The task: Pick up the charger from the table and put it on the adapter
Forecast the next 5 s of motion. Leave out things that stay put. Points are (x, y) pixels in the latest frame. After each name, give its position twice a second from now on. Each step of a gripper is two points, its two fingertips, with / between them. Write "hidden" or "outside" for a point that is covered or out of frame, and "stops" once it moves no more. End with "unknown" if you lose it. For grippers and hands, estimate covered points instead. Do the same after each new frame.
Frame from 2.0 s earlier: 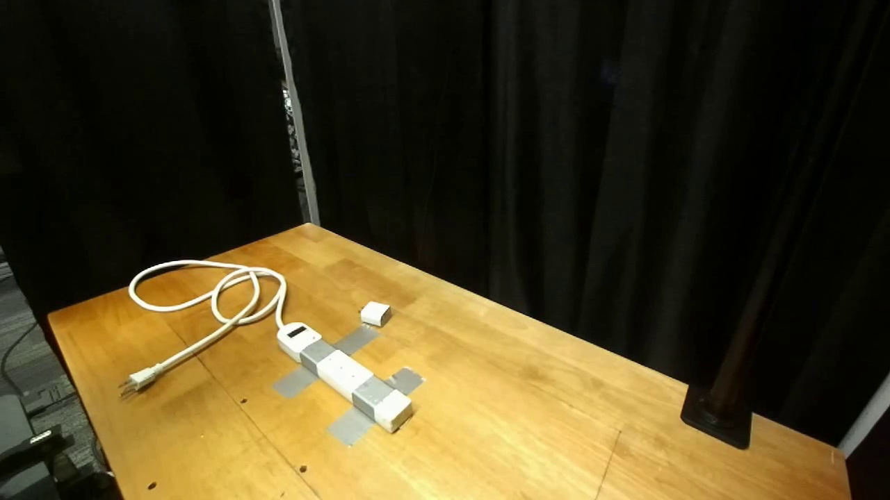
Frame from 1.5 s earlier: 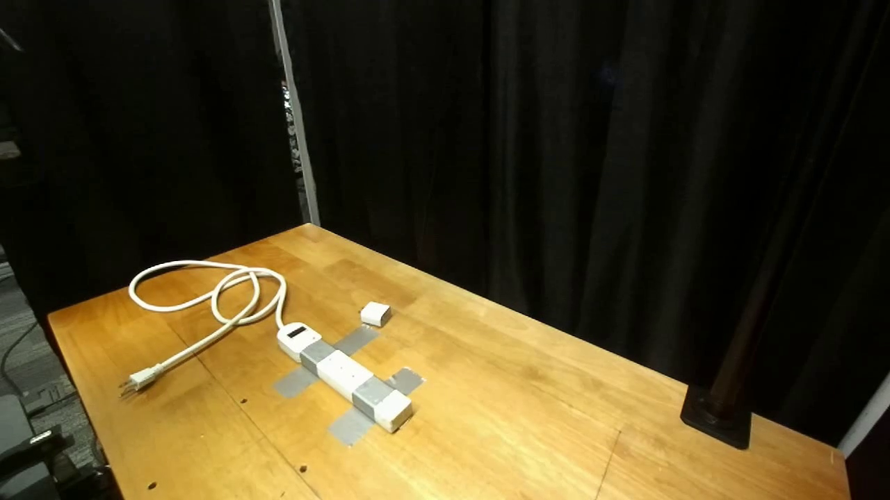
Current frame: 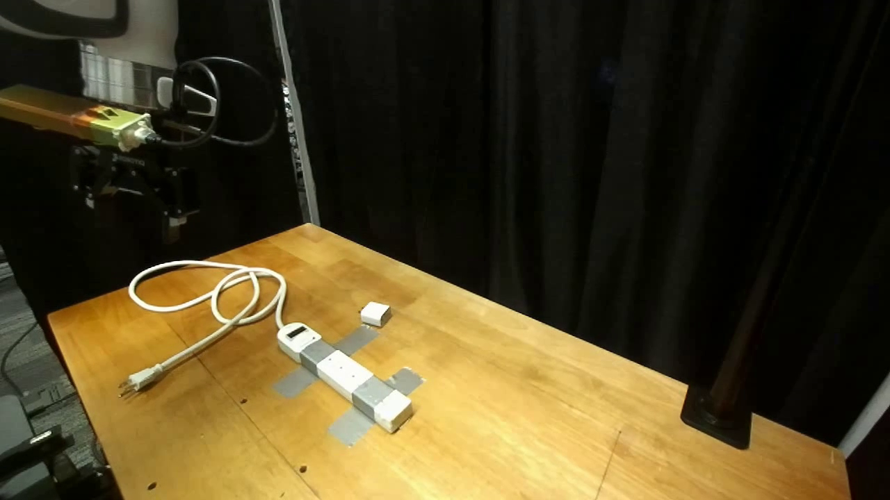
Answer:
gripper: (171, 241)/(109, 227) (180, 251)/(114, 235) (278, 223)/(227, 215) (366, 205)/(321, 214) (379, 250)/(331, 255) (380, 254)/(333, 258) (366, 256)/(317, 253) (392, 268)/(344, 261) (382, 274)/(342, 270) (377, 284)/(340, 282) (378, 284)/(341, 283)

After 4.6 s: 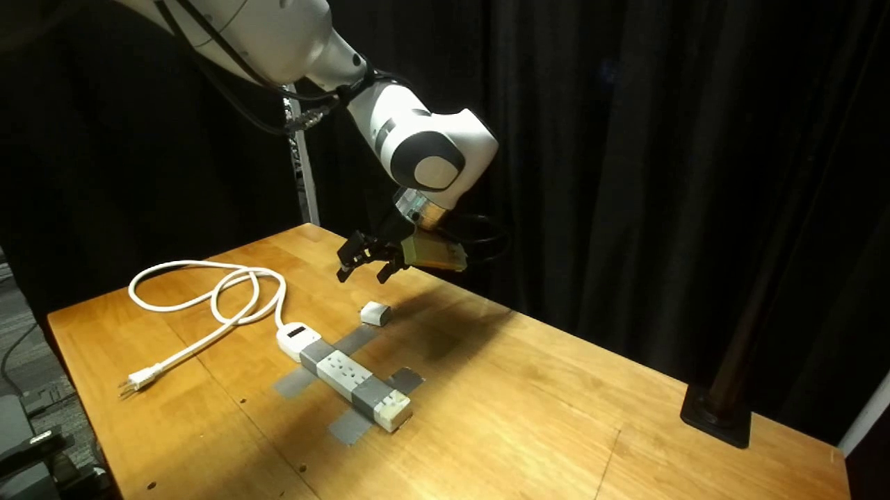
white charger: (375, 314) (375, 314) (375, 314) (375, 314) (375, 314) (374, 314) (370, 316) (370, 317) (371, 316) (380, 308) (405, 293)
gripper: (378, 284)/(342, 283) (378, 284)/(341, 283) (398, 281)/(363, 287) (405, 287)/(372, 304) (390, 302)/(358, 322) (379, 307)/(354, 326) (372, 314)/(357, 327) (390, 312)/(360, 338) (384, 317)/(367, 332) (394, 313)/(379, 325) (418, 297)/(403, 309)

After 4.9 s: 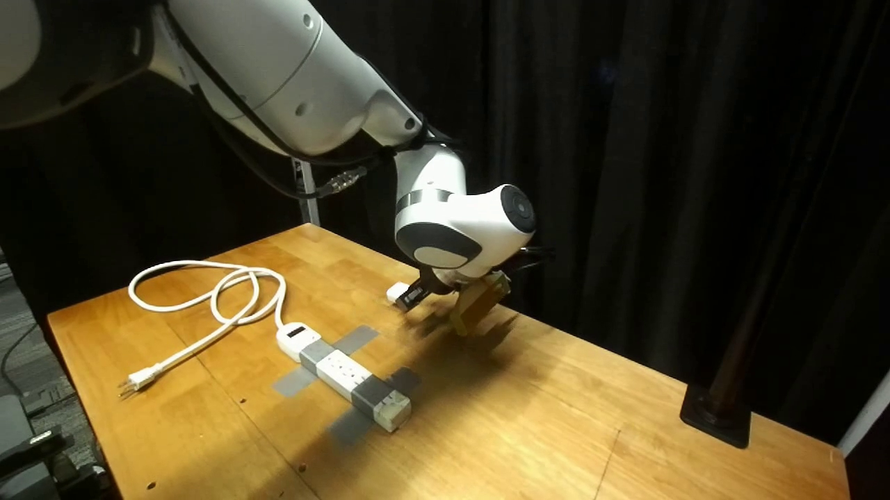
white charger: (400, 294) (433, 285) (471, 264) (494, 308) (438, 325) (420, 325) (384, 345) (364, 347) (364, 348) (368, 351) (369, 354)
gripper: (415, 298)/(400, 310) (448, 286)/(435, 300) (486, 258)/(474, 274) (511, 303)/(496, 320) (455, 318)/(437, 332) (439, 315)/(420, 330) (404, 336)/(382, 352) (380, 343)/(357, 358) (380, 344)/(357, 359) (386, 331)/(365, 348) (387, 339)/(367, 358)

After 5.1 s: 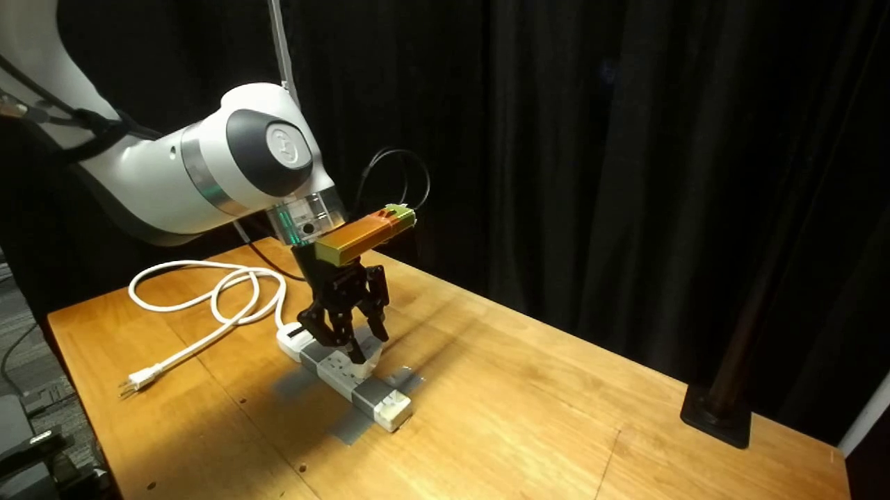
white charger: (364, 357) (357, 358) (353, 358) (347, 357) (339, 360) (338, 361) (336, 361) (335, 360) (341, 355) (347, 350) (349, 350)
gripper: (382, 342)/(362, 361) (375, 339)/(357, 360) (369, 342)/(351, 363) (363, 340)/(345, 361) (356, 341)/(336, 363) (356, 342)/(334, 364) (355, 343)/(333, 365) (353, 341)/(331, 363) (350, 339)/(329, 361) (357, 322)/(337, 343) (363, 332)/(341, 353)

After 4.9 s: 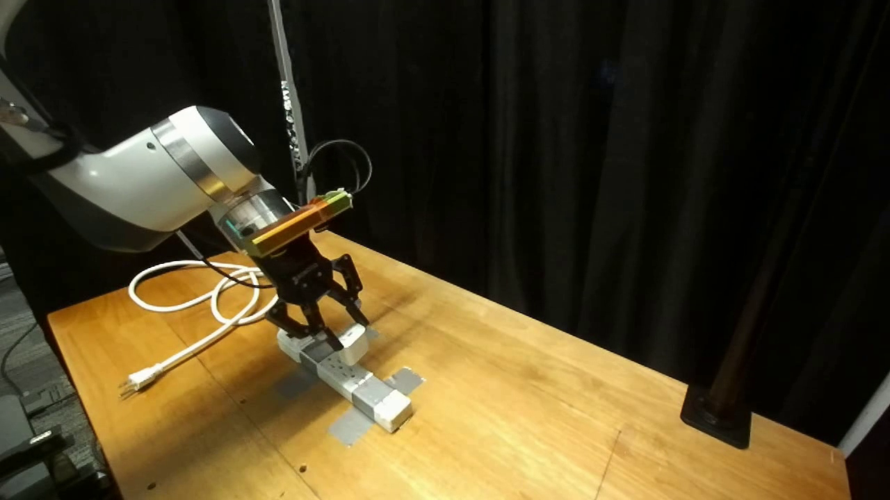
white charger: (352, 346) (340, 361) (337, 363) (343, 347) (347, 346) (345, 354) (344, 354) stops
gripper: (364, 326)/(342, 347) (356, 347)/(333, 367) (354, 344)/(330, 364) (356, 329)/(334, 349) (361, 325)/(338, 345) (358, 339)/(335, 358) (358, 337)/(335, 356) (357, 337)/(334, 355) (356, 340)/(333, 358) (360, 345)/(336, 363) (361, 346)/(338, 364)

